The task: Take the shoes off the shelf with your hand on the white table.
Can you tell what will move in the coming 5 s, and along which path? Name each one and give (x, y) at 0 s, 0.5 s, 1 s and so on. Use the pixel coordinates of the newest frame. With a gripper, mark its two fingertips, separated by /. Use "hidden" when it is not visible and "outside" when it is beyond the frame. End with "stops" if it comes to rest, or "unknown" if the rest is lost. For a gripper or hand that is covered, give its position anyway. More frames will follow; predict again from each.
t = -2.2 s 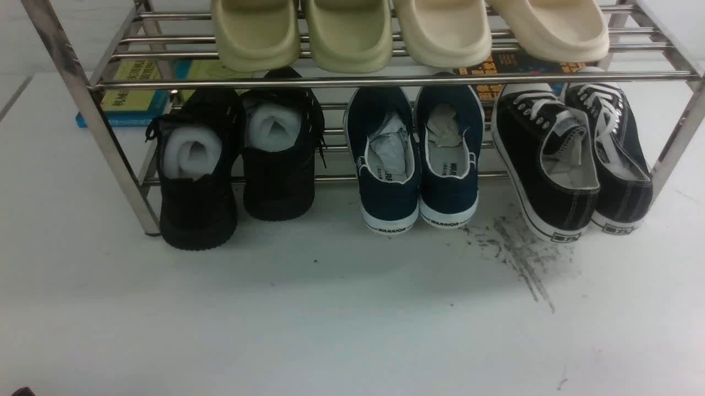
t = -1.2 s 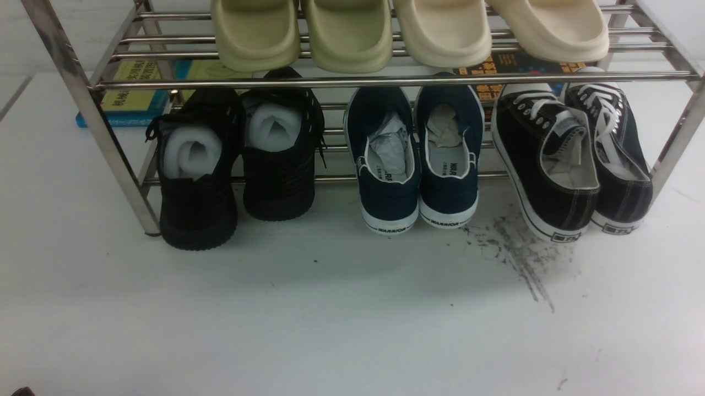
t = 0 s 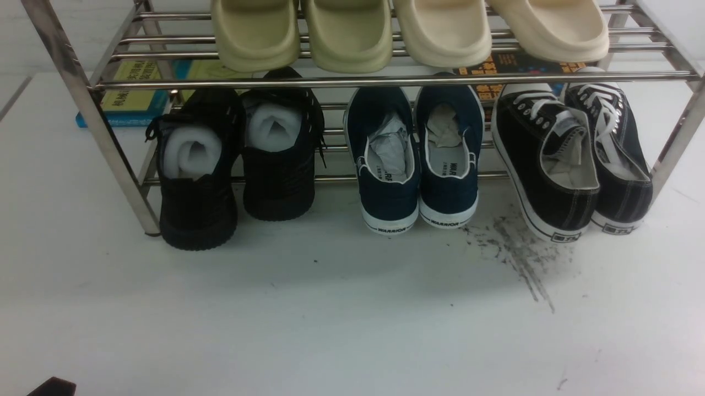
black knit sneaker: (198, 167) (198, 167) (198, 167) (198, 167) (198, 167) (200, 164) (170, 184) (115, 268) (141, 324) (216, 329) (300, 335)
robot's left gripper: outside/(61, 390) (34, 376)/(36, 360) outside (73, 189)/(115, 173) (128, 180)/(168, 162) (161, 201)/(188, 186) (146, 186)/(147, 186) (31, 264)/(32, 264) (99, 389)/(102, 388) (136, 375)/(139, 373) (248, 374)/(252, 372)

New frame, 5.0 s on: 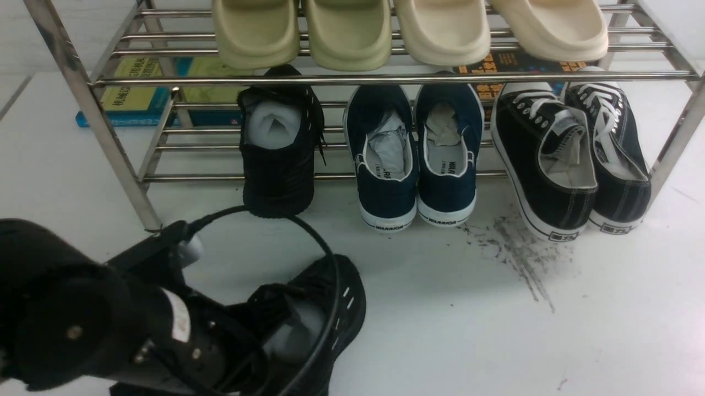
black knit sneaker: (300, 335) (327, 312) stops
black knit sneaker: (280, 142) (280, 142) (280, 142) (280, 142) (280, 142) (280, 142) (281, 144) (267, 149) (286, 179) (336, 225) (412, 313)
robot's left gripper: (248, 374)/(252, 372) (297, 369)/(304, 365) (261, 329)/(301, 309) (146, 171)/(187, 150) (216, 165)/(257, 147) (228, 157)/(271, 138) (244, 173)/(272, 161) (237, 180)/(239, 179) (168, 160)/(171, 159) (260, 218)/(264, 217) (349, 335)/(354, 333)

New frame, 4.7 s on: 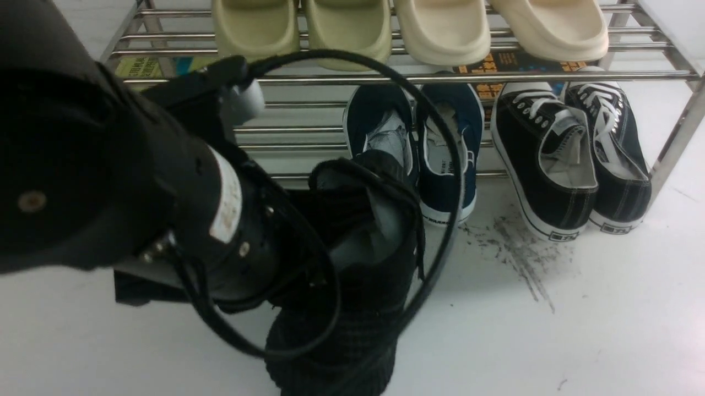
black knit sneaker: (352, 277) (432, 325) (431, 330) (433, 325) stops
robot's left gripper: (292, 272)/(296, 271) (389, 374)/(393, 372) (434, 369)/(440, 367) (427, 338)/(433, 335) (405, 324)/(421, 317) (419, 289)/(450, 280) (309, 233)/(319, 233) (202, 295)/(202, 295) (230, 216)/(231, 217) (222, 255)/(224, 255) (184, 360)/(187, 359)

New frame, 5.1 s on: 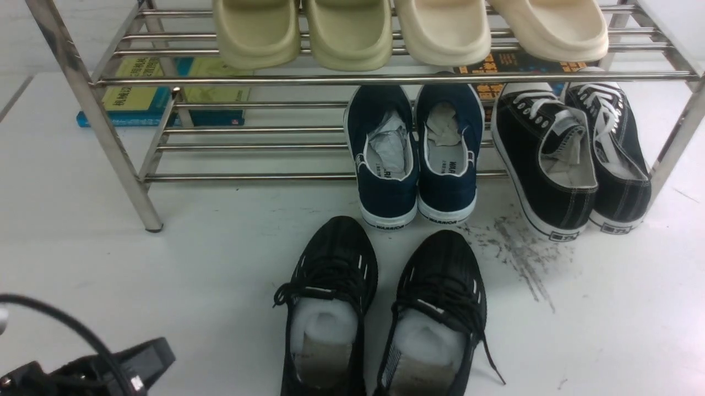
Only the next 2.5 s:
robot's left gripper: (170, 355)/(172, 353) outside outside outside stops

